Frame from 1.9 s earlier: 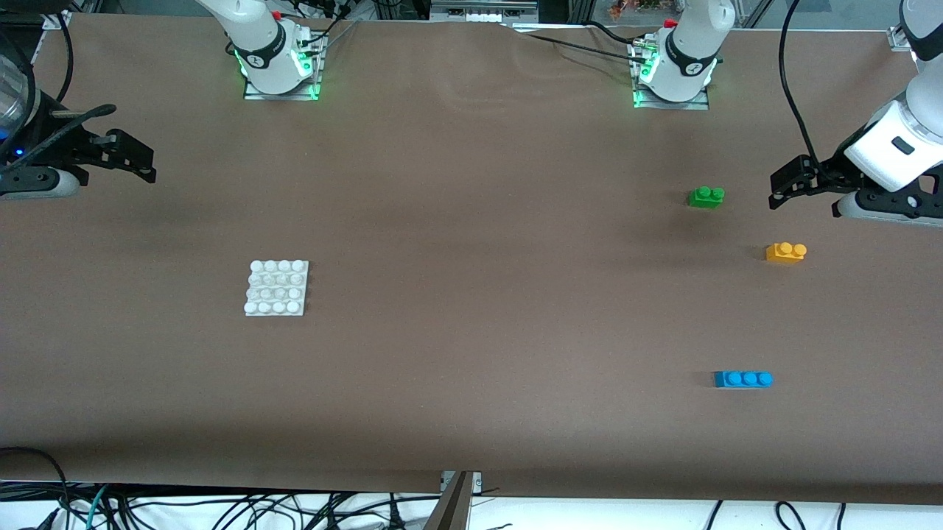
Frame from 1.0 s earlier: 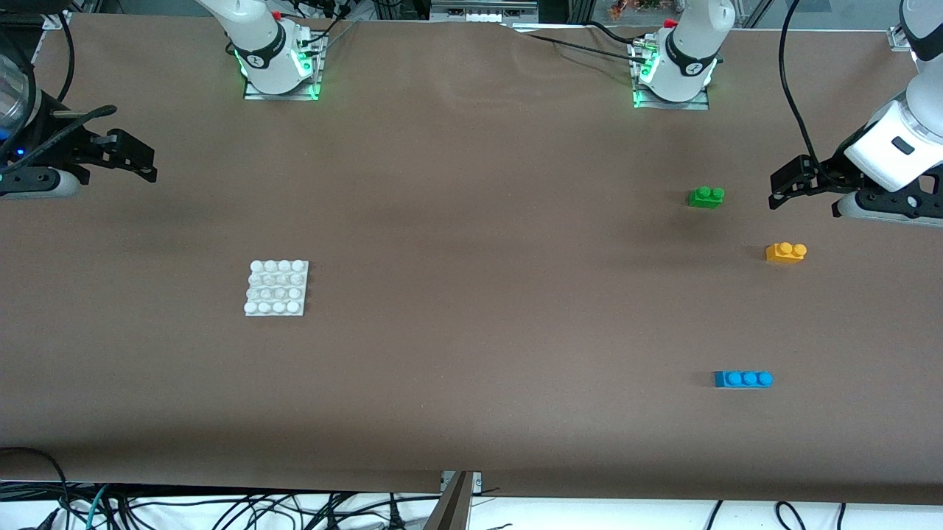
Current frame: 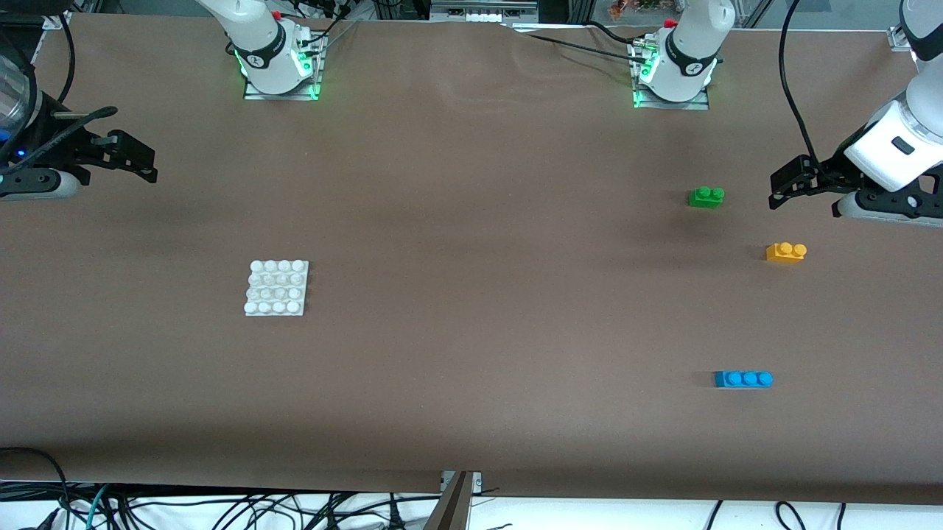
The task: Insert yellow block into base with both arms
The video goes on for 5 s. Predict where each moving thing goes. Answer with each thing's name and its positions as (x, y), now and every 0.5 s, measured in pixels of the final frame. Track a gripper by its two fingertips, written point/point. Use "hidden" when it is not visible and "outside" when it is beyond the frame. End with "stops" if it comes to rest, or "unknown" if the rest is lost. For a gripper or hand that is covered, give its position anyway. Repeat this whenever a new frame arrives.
robot's right gripper: (91, 179)/(152, 177) (91, 180)/(152, 178) (90, 183)/(151, 180) (89, 183)/(150, 181) (89, 184)/(149, 182) (89, 183)/(150, 181) (110, 195)/(168, 192) (163, 238)/(211, 236) (205, 263)/(246, 262) (222, 278)/(260, 278) (230, 282)/(266, 283)

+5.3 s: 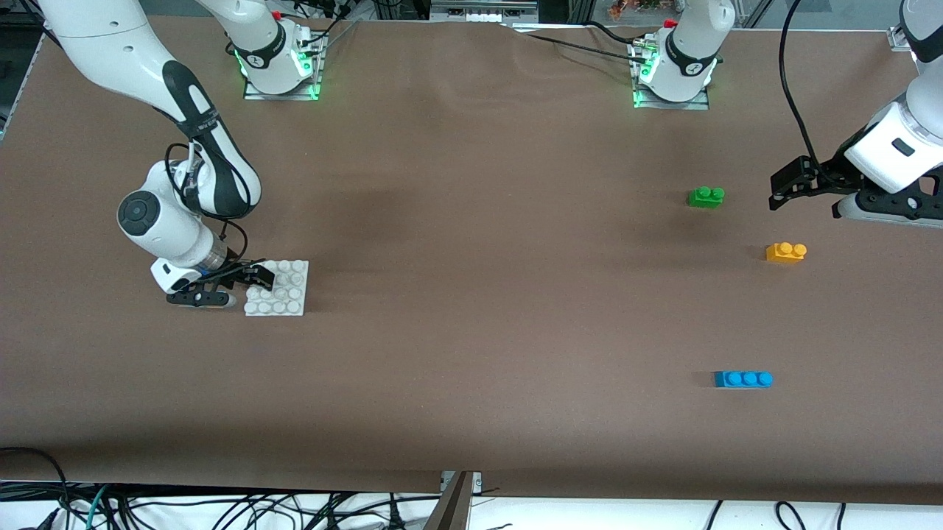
white studded base: (277, 289) (277, 289) (277, 289) (277, 289) (277, 289) (278, 289) (279, 290) (287, 290) (312, 290) (353, 289) (398, 288)
robot's right gripper: (232, 285)/(268, 286) (234, 286)/(269, 287) (238, 287)/(271, 289) (241, 290)/(272, 293) (243, 292)/(272, 294) (242, 293)/(274, 295) (252, 293)/(276, 295) (254, 293)/(278, 295) (280, 292)/(304, 294) (328, 294)/(351, 297) (374, 291)/(398, 294)

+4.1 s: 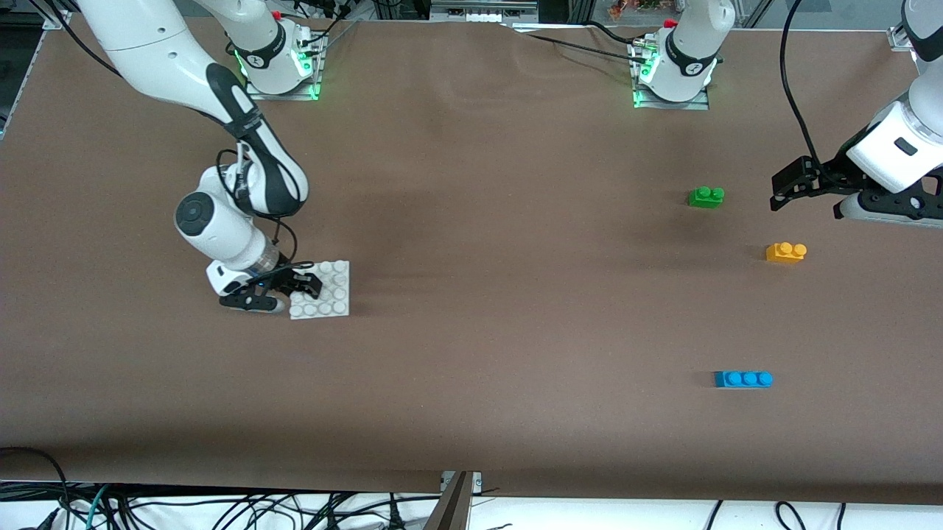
white studded base: (320, 290) (365, 289) (410, 288) (452, 283) (488, 272) (508, 266) stops
robot's right gripper: (292, 293)/(316, 295) (339, 294)/(363, 297) (384, 290)/(407, 294) (426, 285)/(450, 289) (470, 272)/(494, 276) (481, 265)/(506, 270) (467, 274)/(501, 284) (380, 287)/(419, 300) (232, 251)/(276, 259) (161, 192)/(215, 196) (128, 170)/(184, 171)

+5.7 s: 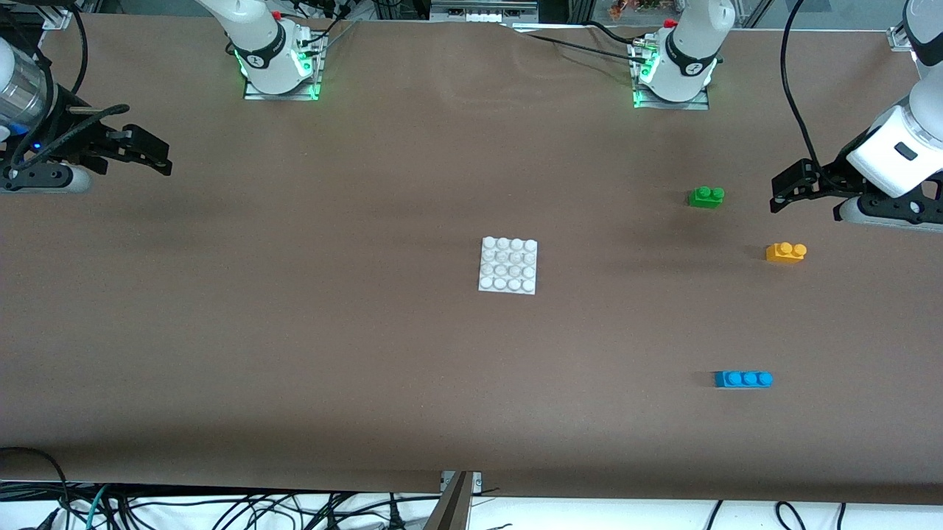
robot's left gripper: (774, 207)/(832, 214) (774, 205)/(832, 212) (777, 206)/(835, 212) (790, 224)/(845, 230) (779, 246)/(829, 252) (785, 254)/(832, 262) (779, 252)/(821, 261) (774, 251)/(814, 259) (776, 249)/(810, 256) (780, 251)/(806, 257) (783, 254)/(810, 261)

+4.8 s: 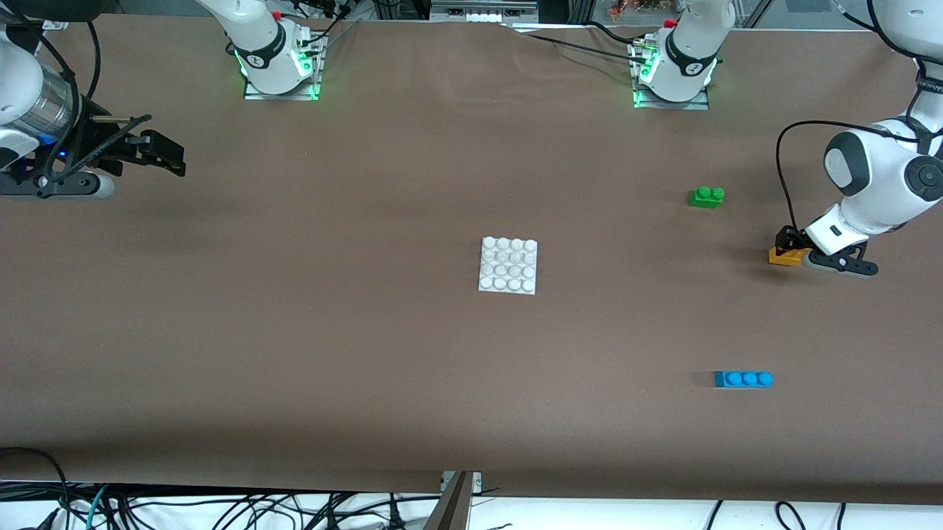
yellow block: (788, 255) (773, 250) (701, 238) (628, 227) (546, 221) (515, 228) (507, 242) stops
robot's left gripper: (780, 252)/(806, 258) (783, 253)/(811, 263) (690, 233)/(720, 243) (620, 222)/(650, 227) (534, 214)/(562, 218) (499, 230)/(525, 235) (492, 240)/(518, 244) (497, 249)/(523, 252) (497, 249)/(523, 252) (494, 246)/(519, 249) (492, 250)/(530, 253)

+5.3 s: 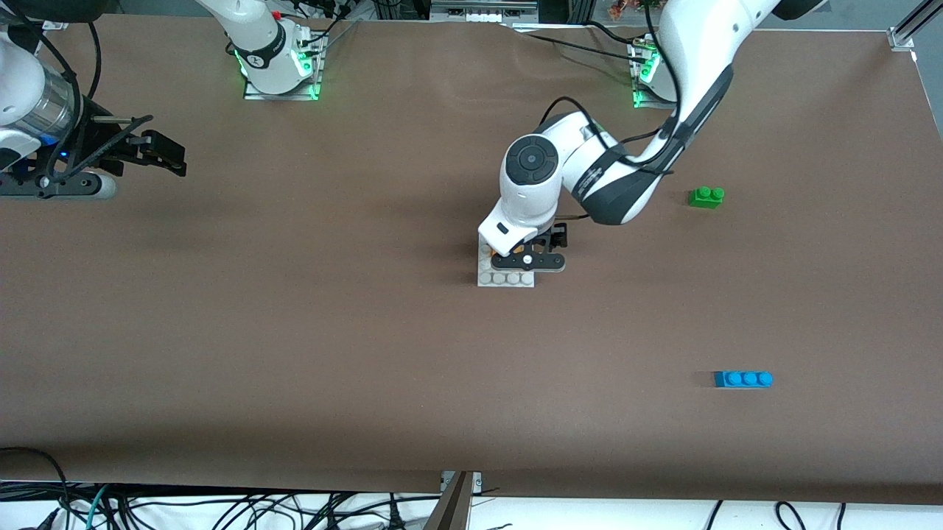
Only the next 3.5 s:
robot's left gripper: (504, 246)/(547, 247) (562, 245)/(613, 246) (662, 260)/(716, 268) (666, 246)/(721, 257) (707, 253)/(760, 258) (750, 231)/(806, 236) (792, 212)/(851, 213) (791, 205)/(850, 206)

